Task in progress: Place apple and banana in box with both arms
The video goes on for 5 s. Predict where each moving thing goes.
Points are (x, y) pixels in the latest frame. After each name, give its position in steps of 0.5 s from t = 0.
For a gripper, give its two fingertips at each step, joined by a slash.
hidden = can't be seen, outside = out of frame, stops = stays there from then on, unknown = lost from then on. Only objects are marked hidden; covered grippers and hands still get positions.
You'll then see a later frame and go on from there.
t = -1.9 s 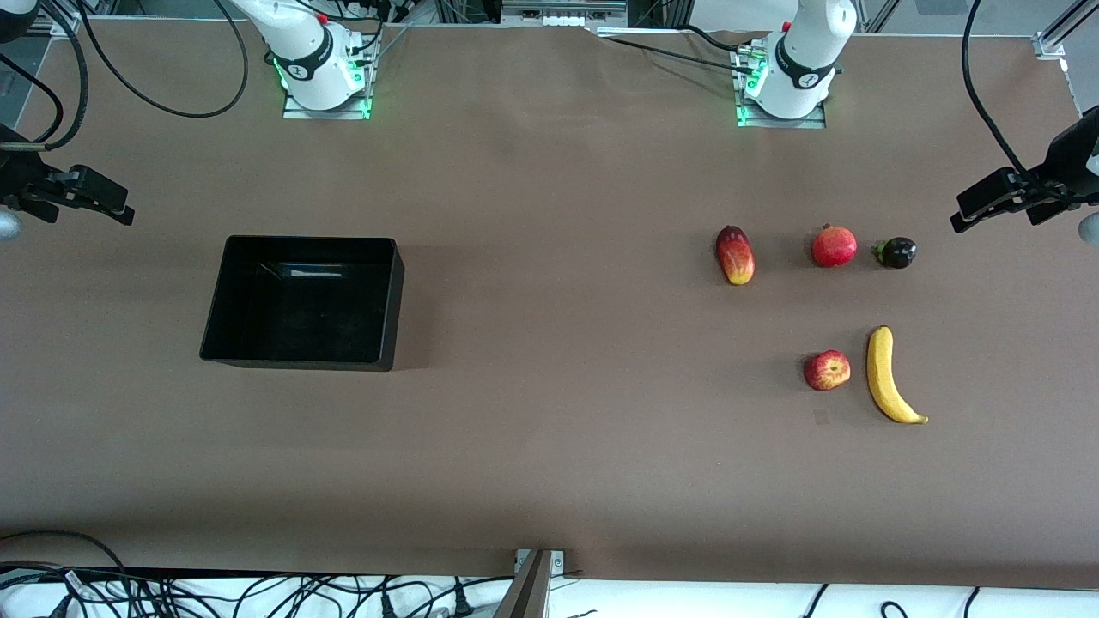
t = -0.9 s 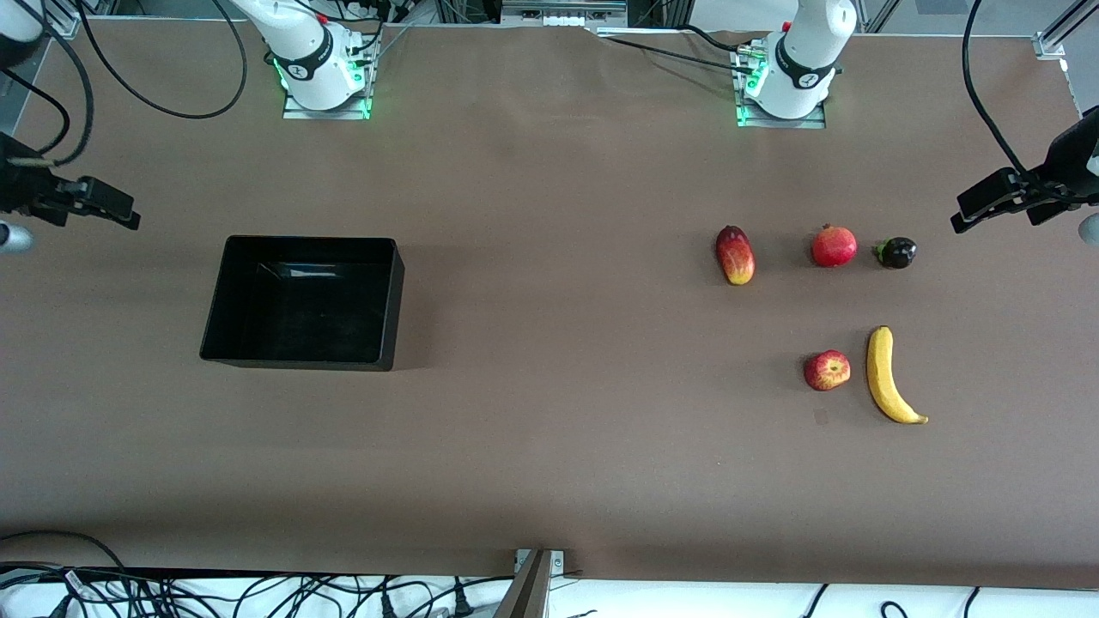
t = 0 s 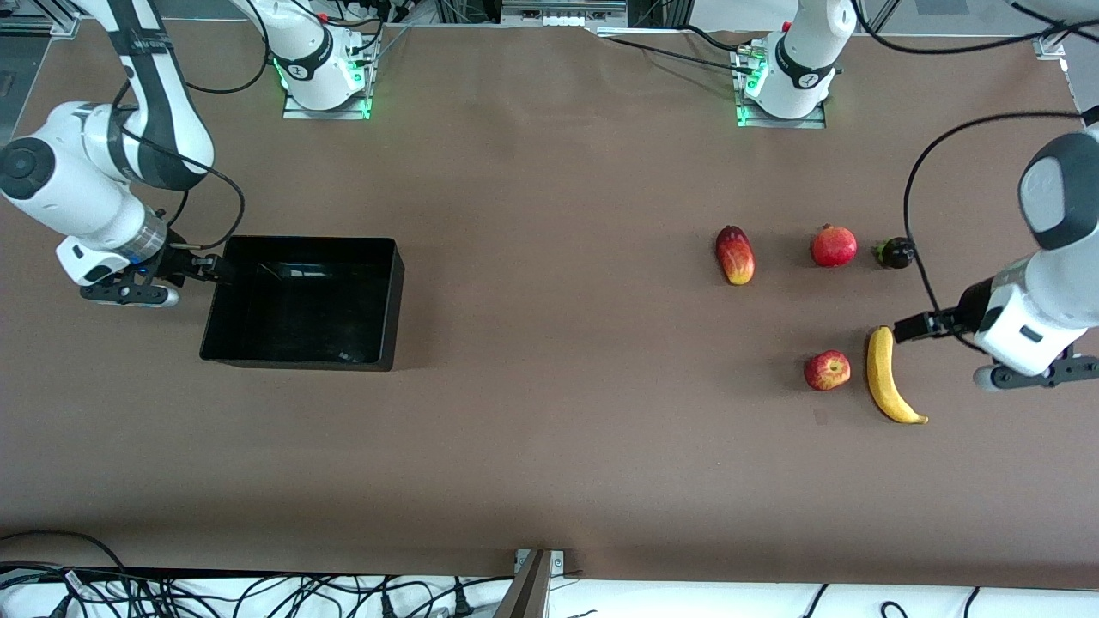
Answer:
black plastic box: (304, 302) (304, 302) (303, 303) (294, 309) (305, 326) (433, 321) (542, 322) (628, 328) (638, 334) stops
red-yellow apple: (828, 369) (828, 369) (828, 369) (828, 369) (828, 369) (828, 369) (827, 370) (826, 371) (839, 352) (752, 319) hidden
robot's left gripper: (896, 338)/(955, 330) (880, 397)/(932, 388) (849, 426)/(895, 415) (823, 420)/(866, 407) (812, 408)/(853, 395) (813, 398)/(854, 384) (808, 392)/(848, 377) (810, 387)/(837, 377) (825, 368)/(855, 358) (747, 339)/(780, 326) (654, 313)/(686, 303)
robot's right gripper: (182, 283)/(231, 286) (186, 291)/(232, 294) (208, 296)/(234, 297) (220, 300)/(222, 300) (232, 307)/(233, 307) (329, 306)/(331, 307) (504, 307)/(506, 307) (547, 321)/(549, 321) (552, 326)/(566, 325) (484, 324)/(532, 331) (345, 328)/(395, 336)

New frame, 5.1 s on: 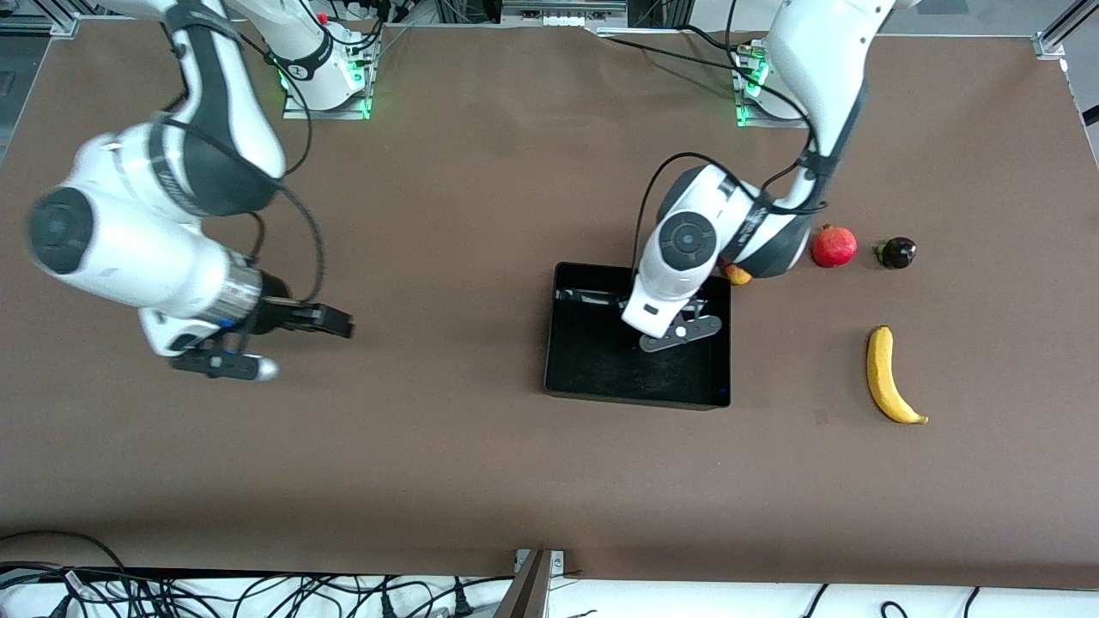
yellow banana: (888, 378) (888, 378) (888, 378) (888, 378) (888, 378) (888, 378) (888, 378) (886, 378) (885, 378) (840, 366) (770, 349)
robot's left gripper: (634, 315)/(665, 305) (593, 314)/(623, 307) (589, 315)/(623, 308) (596, 322)/(640, 311) (662, 339)/(711, 323) (806, 367)/(858, 356) (863, 385)/(909, 378) (846, 381)/(891, 378) (854, 379)/(898, 377) (864, 372)/(880, 372) (793, 362)/(811, 361)
robot's right gripper: (293, 324)/(345, 331) (99, 251)/(164, 255) (43, 212)/(115, 215) (48, 218)/(118, 221) stops

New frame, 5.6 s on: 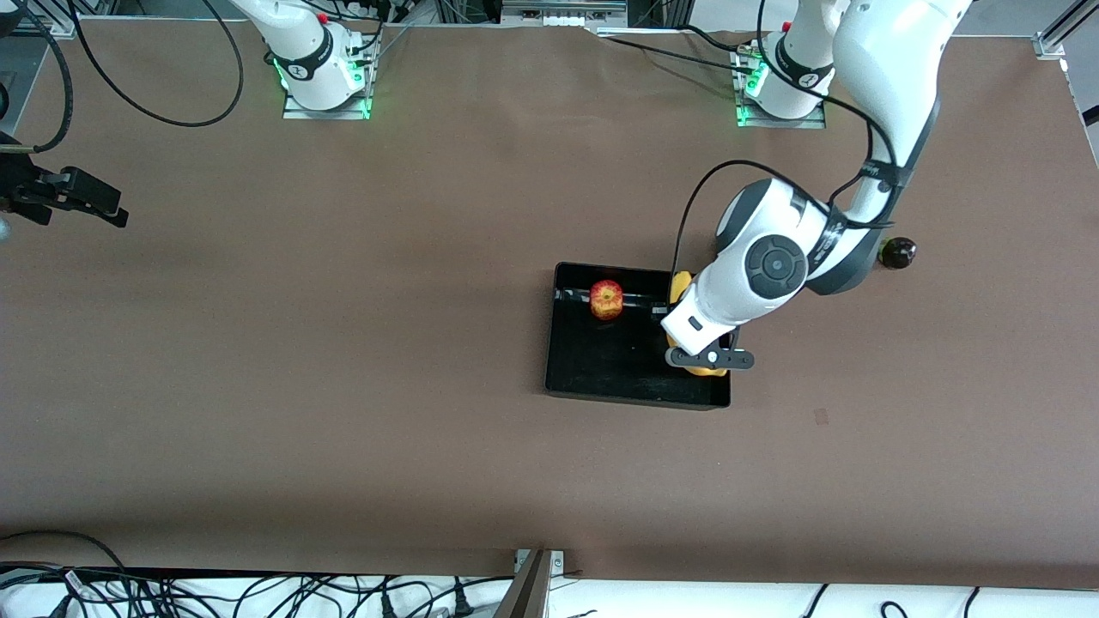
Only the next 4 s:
yellow banana: (689, 328) (672, 336) (666, 342) stops
robot's left gripper: (663, 325)/(681, 326) (647, 334)/(663, 334) (643, 338)/(659, 339) (643, 341)/(660, 341) (647, 336)/(689, 331) (729, 295)/(785, 284) (890, 219)/(958, 208) (960, 172)/(1037, 164) (961, 171)/(1039, 167)

